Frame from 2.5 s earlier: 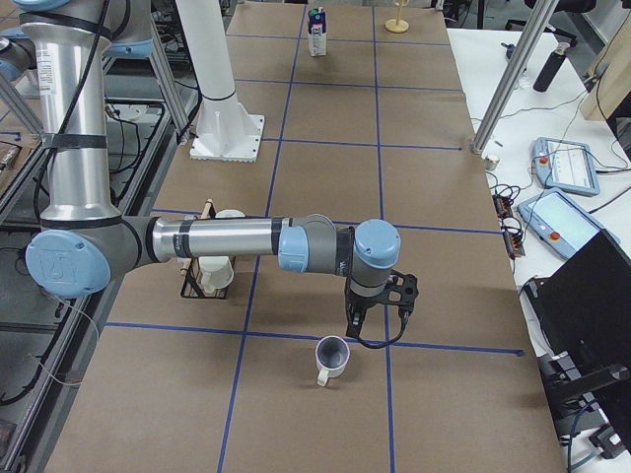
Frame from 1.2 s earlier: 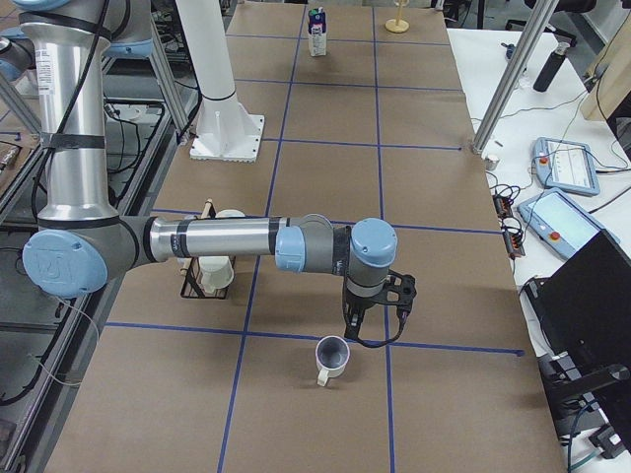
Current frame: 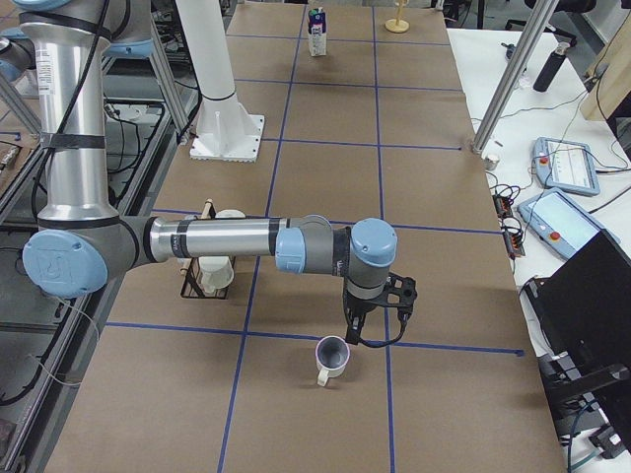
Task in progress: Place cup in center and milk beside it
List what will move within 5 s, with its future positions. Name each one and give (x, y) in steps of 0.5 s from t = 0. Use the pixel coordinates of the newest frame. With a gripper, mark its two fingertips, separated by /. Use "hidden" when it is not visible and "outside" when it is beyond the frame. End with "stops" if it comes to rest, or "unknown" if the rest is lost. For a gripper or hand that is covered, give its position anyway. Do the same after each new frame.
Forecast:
white mug with dark interior: (332, 359) (332, 359) (332, 359) (332, 359) (337, 351) (344, 340) (364, 319) (401, 286) (398, 242) (388, 196) (377, 150)
robot's right gripper: (360, 303)/(353, 337) (350, 333)/(347, 369) (347, 341)/(345, 378) (340, 345)/(336, 380) (335, 344)/(333, 378) (337, 357)/(336, 367) (370, 330)/(370, 331) (431, 256)/(432, 257) (432, 176)/(432, 177) (393, 137)/(393, 137) (378, 138)/(378, 139)

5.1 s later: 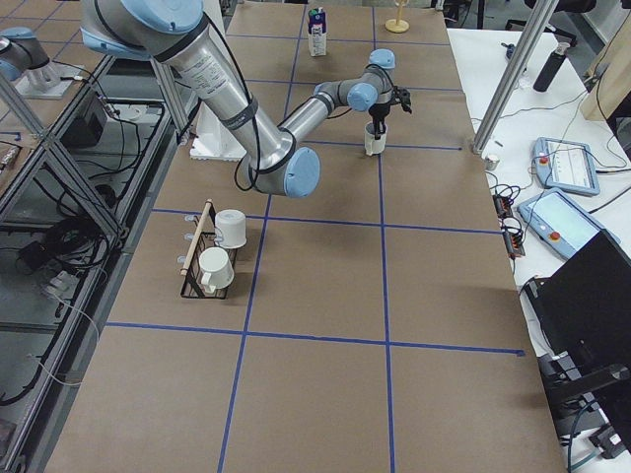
robot's left gripper: outside outside outside outside outside outside/(319, 7) (312, 7)/(316, 15) (311, 11)/(314, 20) (312, 14)/(314, 22) (312, 19)/(313, 23) (316, 18)/(317, 21)
robot's right gripper: (377, 139)/(377, 139) (377, 133)/(379, 140) (390, 129)/(391, 148) (394, 158)/(397, 179) (392, 167)/(395, 188) (390, 168)/(393, 190) (389, 170)/(392, 192) stops

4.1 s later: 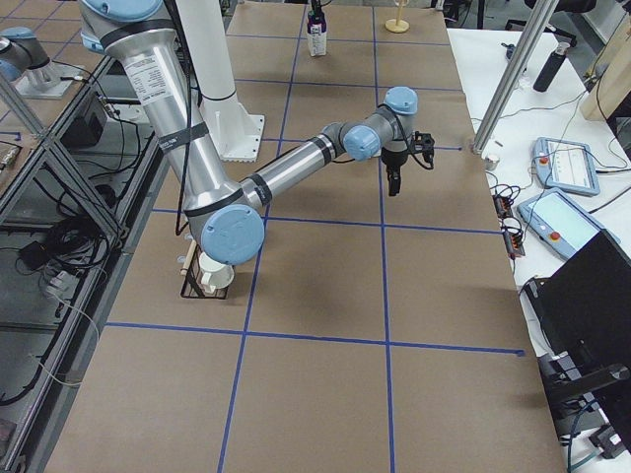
blue and white milk carton: (317, 33) (321, 33) (326, 33) (346, 33) (364, 43) (379, 59) (390, 75) (385, 88) (379, 101) (375, 112) (375, 112)
robot's left gripper: (311, 16)/(313, 23) (313, 18)/(314, 22) (319, 17)/(320, 21) (336, 17)/(337, 21) (365, 18)/(367, 22) (387, 34)/(389, 38) (386, 64)/(389, 70) (377, 89)/(379, 95) (373, 98)/(375, 104) (371, 97)/(374, 104) (372, 78)/(376, 89)

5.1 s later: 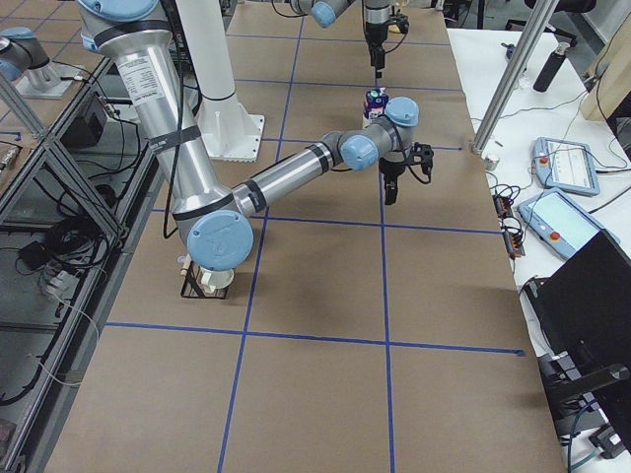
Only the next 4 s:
robot's left gripper: (372, 69)/(377, 81) (370, 33)/(372, 44) (371, 7)/(373, 18) outside/(364, 2) outside stops
robot's right gripper: (386, 180)/(388, 203) (393, 203)/(392, 227) (395, 236)/(393, 263) (383, 278)/(382, 311) (368, 299)/(363, 333) (364, 290)/(357, 323) stops

